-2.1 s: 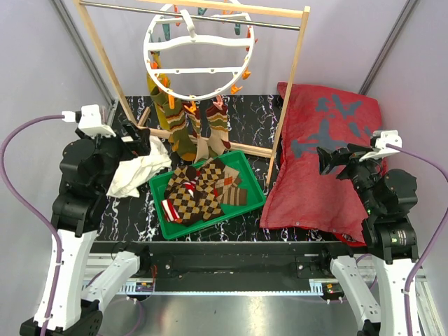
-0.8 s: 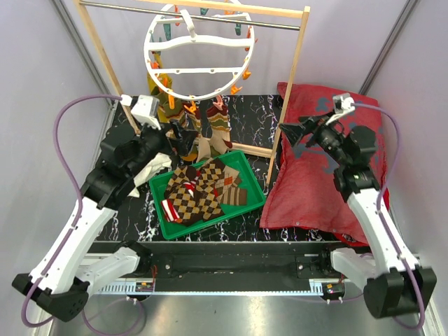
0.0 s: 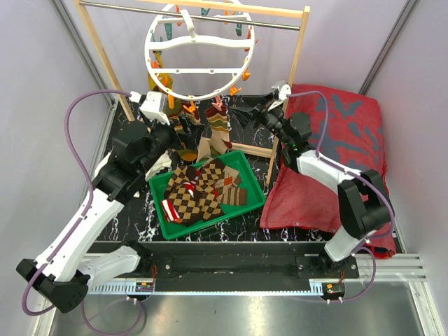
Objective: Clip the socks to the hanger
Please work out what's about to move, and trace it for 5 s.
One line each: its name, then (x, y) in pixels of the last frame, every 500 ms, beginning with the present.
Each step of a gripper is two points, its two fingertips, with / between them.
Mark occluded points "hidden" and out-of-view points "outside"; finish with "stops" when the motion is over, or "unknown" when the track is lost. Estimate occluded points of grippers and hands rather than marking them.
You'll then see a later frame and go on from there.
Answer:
white round clip hanger: (199, 50) (200, 51) (200, 51) (201, 53) (198, 57) (204, 55) (206, 58) (203, 56) stops
robot's left gripper: (178, 121)/(203, 125) (181, 121)/(206, 126) (184, 122)/(208, 127) (184, 112)/(209, 120) (183, 102)/(207, 106) (189, 103)/(210, 107) (192, 101)/(208, 102) (196, 98)/(199, 98) (195, 99)/(198, 99) (196, 99)/(198, 98) (189, 100)/(199, 99)
robot's right gripper: (230, 107)/(242, 97) (224, 97)/(233, 89) (222, 91)/(224, 90) (208, 103)/(209, 101) (197, 112)/(199, 110) (197, 112)/(199, 110) (194, 115)/(196, 112) (189, 122)/(192, 115) (188, 124)/(195, 112) (190, 115)/(194, 110) (192, 113)/(192, 113)

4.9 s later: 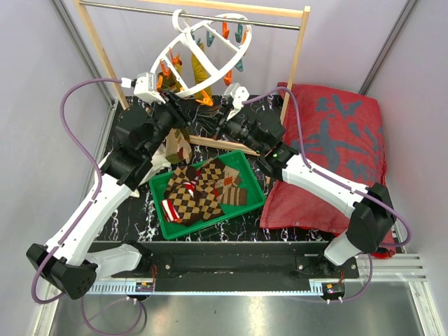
white round clip hanger: (201, 55) (199, 56) (195, 55) (192, 55) (192, 56) (193, 58) (193, 58) (197, 58) stops
robot's left gripper: (191, 100)/(198, 99) (173, 101)/(191, 101) (170, 100)/(185, 106) (181, 97)/(182, 103) (184, 96)/(190, 102) (185, 94)/(188, 96) (188, 95)/(189, 96) (186, 97)/(188, 98) (182, 98)/(185, 99) (183, 102)/(187, 103) (180, 103)/(184, 104)
robot's right gripper: (192, 113)/(192, 113) (192, 113)/(192, 113) (193, 112)/(193, 112) (198, 109)/(198, 109) (196, 110)/(196, 110) (195, 111)/(195, 111) (195, 111)/(195, 111) (194, 119)/(197, 114) (204, 137)/(212, 125) (205, 177)/(212, 162) (201, 188)/(210, 177)

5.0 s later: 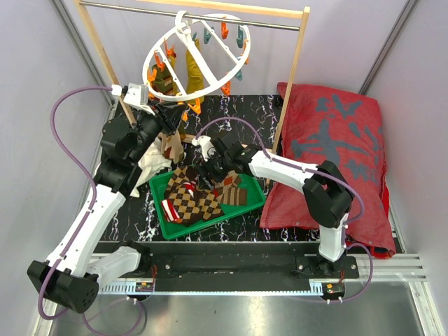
brown argyle sock: (209, 188) (209, 188) (209, 188) (208, 189) (209, 187) (214, 182) (204, 164) (202, 165) (188, 153) (199, 151) (192, 153)
robot's right gripper: (201, 188)/(210, 177) (204, 180)/(219, 176) (215, 160)/(221, 162) (218, 168)/(219, 168) (218, 161)/(218, 161) (214, 147)/(214, 147) (204, 140)/(204, 140) (194, 134)/(194, 134) (191, 126)/(191, 126) (193, 121)/(193, 121) (188, 125)/(188, 125)

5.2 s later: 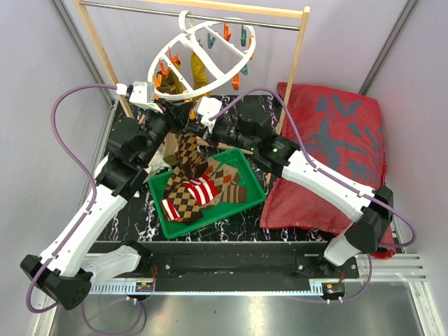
brown argyle sock: (190, 154) (191, 153) (192, 153) (192, 153) (193, 153) (193, 153) (192, 153) (190, 153) (190, 152) (199, 145) (195, 145)
robot's left gripper: (186, 101)/(191, 102) (184, 102)/(188, 102) (182, 101)/(186, 101) (182, 101)/(187, 101) (182, 100)/(187, 100) (183, 100)/(188, 100) (183, 102)/(188, 102) (181, 103)/(185, 103) (172, 104)/(190, 103) (160, 106)/(184, 104) (171, 108)/(195, 109)
robot's right gripper: (187, 126)/(187, 126) (190, 123)/(190, 123) (190, 122)/(190, 122) (188, 124)/(188, 124) (188, 124)/(188, 124) (187, 125)/(187, 125) (188, 122)/(188, 122) (189, 120)/(189, 120) (189, 118)/(189, 118) (186, 127)/(192, 115) (214, 152)/(228, 134)

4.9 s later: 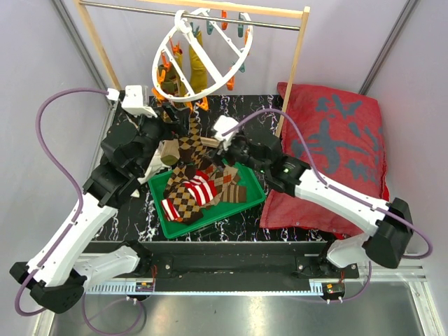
brown argyle sock: (194, 145) (202, 145) (211, 138) (206, 138) (200, 139) (187, 143) stops
robot's left gripper: (164, 108)/(189, 108) (194, 110)/(212, 111) (186, 103)/(201, 102) (180, 101)/(195, 99) (173, 98)/(191, 97) (172, 102)/(188, 100) (173, 107)/(182, 104) (173, 109)/(179, 106) (175, 108)/(176, 107) stops
robot's right gripper: (205, 153)/(218, 134) (227, 127)/(241, 111) (219, 102)/(229, 87) (214, 99)/(217, 91) (201, 107)/(204, 101) (187, 113)/(191, 107) (181, 113)/(186, 108) (178, 114)/(183, 109) (178, 115)/(185, 108) (178, 130)/(191, 114) (183, 126)/(193, 109)

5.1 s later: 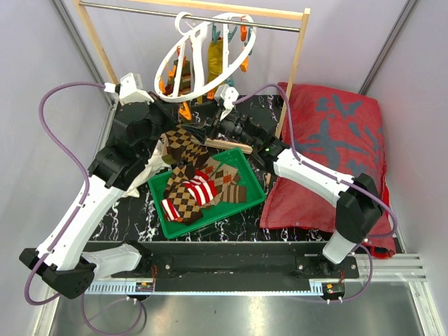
brown argyle sock: (182, 195) (182, 195) (182, 195) (182, 195) (182, 195) (182, 195) (182, 195) (182, 195) (182, 195) (183, 195) (193, 183)
robot's left gripper: (176, 104)/(176, 104) (179, 104)/(179, 104) (172, 106)/(186, 100) (177, 107)/(193, 101) (182, 106)/(187, 104) (180, 103)/(184, 102) (178, 103)/(182, 103) stops
robot's right gripper: (182, 124)/(191, 108) (184, 117)/(186, 114) (185, 116)/(186, 114) (185, 117)/(186, 115) (185, 117)/(185, 116) (183, 126)/(191, 114) (200, 164)/(211, 151) (190, 200)/(196, 186) (192, 220)/(194, 209) (194, 217)/(194, 217) (204, 187)/(204, 187)

